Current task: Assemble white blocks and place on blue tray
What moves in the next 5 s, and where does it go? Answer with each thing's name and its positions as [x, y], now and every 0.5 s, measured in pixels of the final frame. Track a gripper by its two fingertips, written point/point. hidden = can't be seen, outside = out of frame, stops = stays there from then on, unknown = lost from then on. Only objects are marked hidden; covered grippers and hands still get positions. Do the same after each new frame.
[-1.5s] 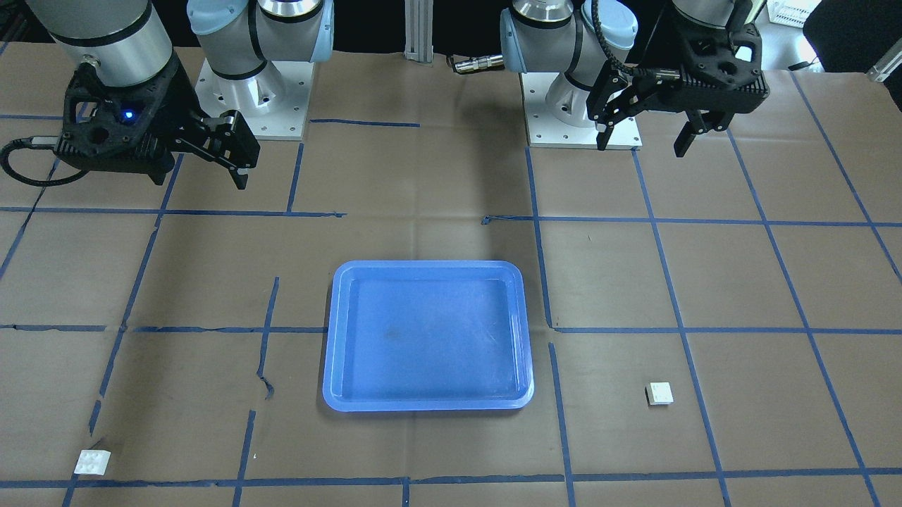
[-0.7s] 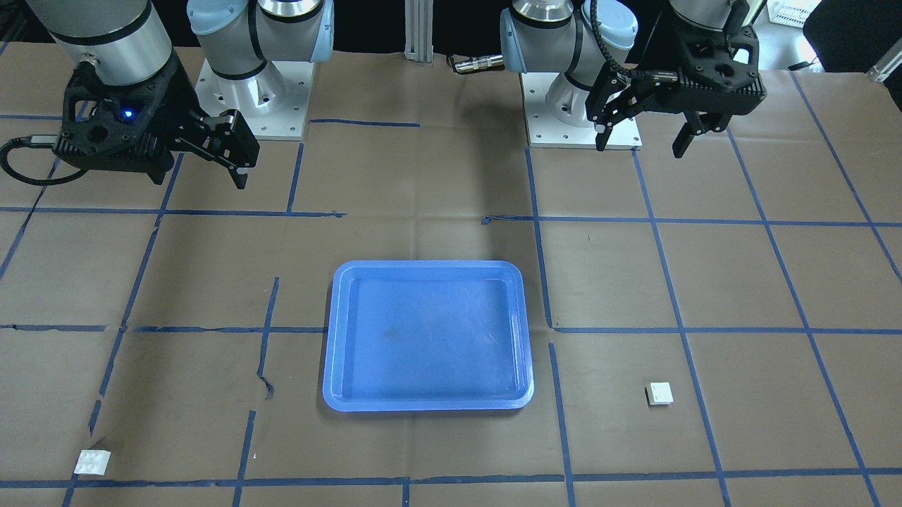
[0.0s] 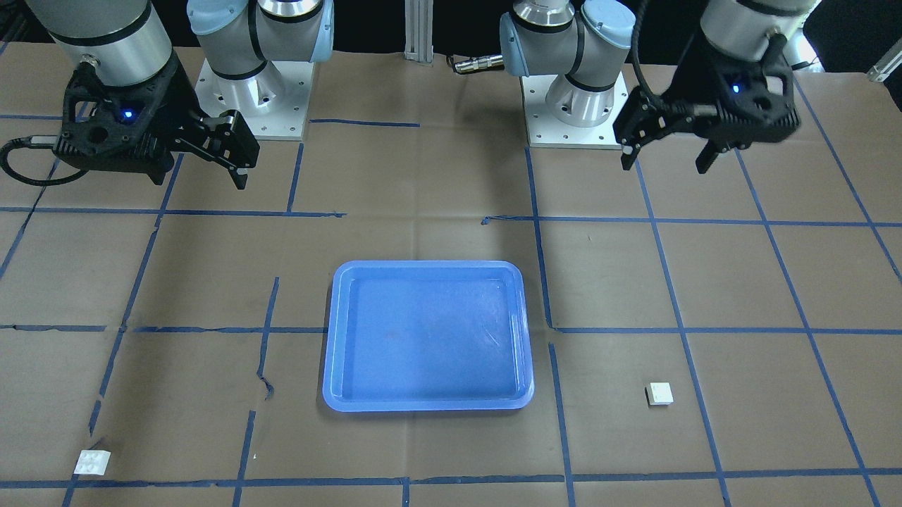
small white block: [660, 393] [660, 393] [660, 393] [660, 393] [660, 396] hidden hidden hidden hidden [428, 313] [432, 318]
robot's left gripper: [718, 219]/[656, 220] [735, 328]/[677, 329] [704, 381]/[653, 382] [684, 387]/[638, 387] [684, 389]/[642, 389] [676, 393]/[657, 393] [658, 389]/[637, 384] [560, 370]/[545, 354] [459, 333]/[456, 315] [429, 315]/[431, 297] [434, 319]/[435, 302]
robot's right gripper: [241, 185]/[166, 180] [241, 184]/[167, 179] [241, 180]/[164, 183] [215, 181]/[137, 206] [172, 201]/[109, 251] [104, 241]/[62, 307] [33, 316]/outside [35, 359]/[5, 428] [63, 395]/[40, 460] [87, 416]/[65, 479] [104, 419]/[84, 480]

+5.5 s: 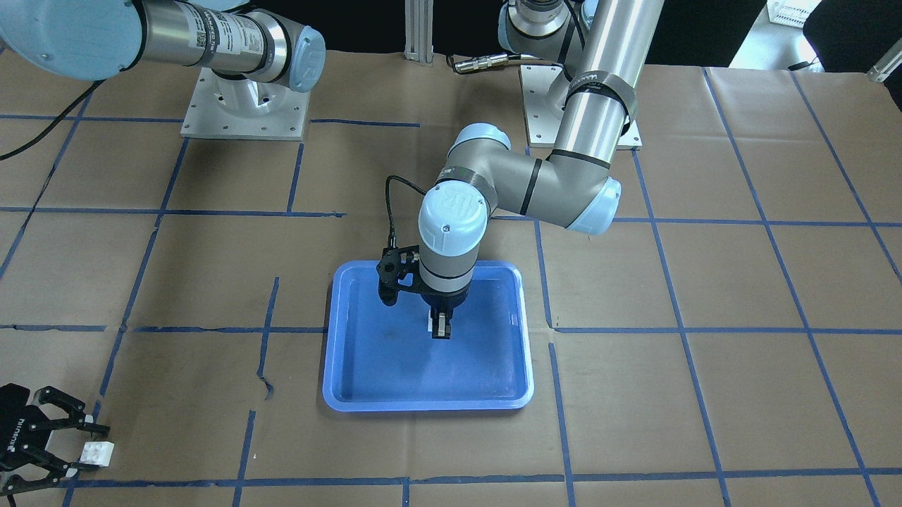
small white block: [97, 453] [107, 437] [117, 420] [127, 403] [235, 366] [335, 332] [381, 317] [406, 312] [411, 317] stops
robot's left gripper: [438, 328]/[438, 310] [441, 338]/[441, 310] [459, 328]/[456, 278] [509, 237]/[498, 183] [549, 174]/[516, 121] [606, 167]/[538, 143] [625, 160]/[555, 156] [633, 158]/[562, 157] [640, 153]/[569, 152] stops
robot's right gripper: [106, 428]/[91, 472] [101, 439]/[93, 463] [91, 425]/[82, 450] [152, 381]/[148, 406] [258, 340]/[257, 363] [343, 324]/[341, 344] [399, 306]/[397, 323] [412, 306]/[410, 322] [414, 312]/[411, 329] [421, 311]/[418, 328] [423, 310]/[420, 327]

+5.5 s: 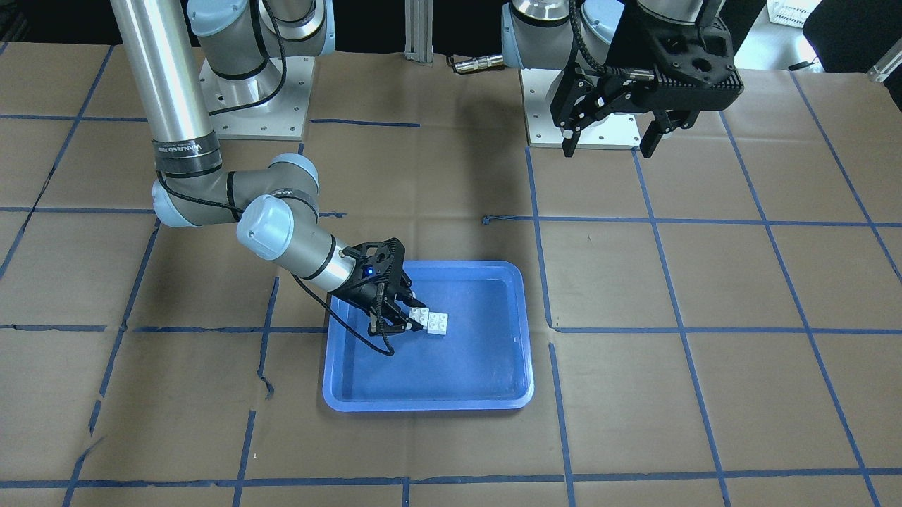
robot's right gripper: [423, 310]/[420, 327] [421, 311]/[419, 328] [422, 311]/[419, 328] [422, 310]/[419, 327] [423, 312]/[420, 329] [426, 313]/[424, 330] [427, 313]/[424, 330] [427, 312]/[424, 330] [427, 308]/[424, 333] [425, 306]/[418, 352] [414, 308]/[400, 356]

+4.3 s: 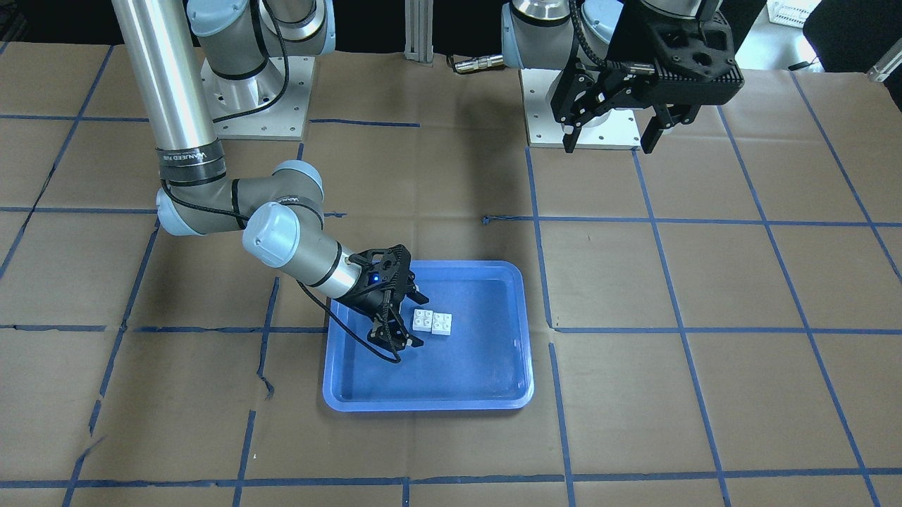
robot's right gripper: [426, 304]/[421, 342] [422, 312]/[411, 359] [397, 297]/[375, 345] [365, 278]/[330, 320] [339, 264]/[288, 294] [316, 226]/[255, 240] [295, 197]/[228, 205] [266, 185]/[195, 191] stops

